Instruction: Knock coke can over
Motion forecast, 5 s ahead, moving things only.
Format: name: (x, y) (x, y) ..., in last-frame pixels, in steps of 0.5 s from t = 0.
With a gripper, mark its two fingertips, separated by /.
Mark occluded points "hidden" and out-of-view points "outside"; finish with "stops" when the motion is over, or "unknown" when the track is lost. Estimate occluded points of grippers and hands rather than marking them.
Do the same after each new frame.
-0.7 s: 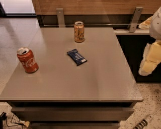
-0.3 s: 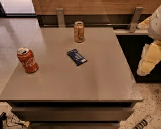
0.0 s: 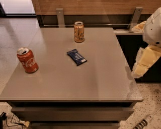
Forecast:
robot gripper: (135, 76)/(133, 29) (114, 74)/(117, 32) (97, 73)/(102, 34) (81, 72)/(89, 36) (75, 72)/(84, 36) (62, 71)/(74, 37) (49, 70)/(64, 38) (38, 70)/(55, 39) (29, 71)/(47, 42) (23, 71)/(44, 44) (21, 67)/(35, 48)

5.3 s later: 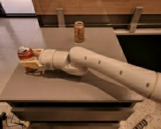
red coke can: (28, 59) (27, 59) (26, 60) (24, 57) (15, 56) (25, 55) (34, 54) (41, 55) (42, 61) (36, 65) (34, 66)
robot gripper: (21, 63)/(28, 51) (20, 63)/(27, 51) (20, 63)/(26, 51) (17, 62)/(24, 49) (8, 63)/(15, 48) (19, 62)/(24, 49) (29, 61)/(34, 49) (37, 63)/(41, 52) (37, 69)/(42, 58) (32, 72)/(37, 61) (30, 74)/(35, 62)

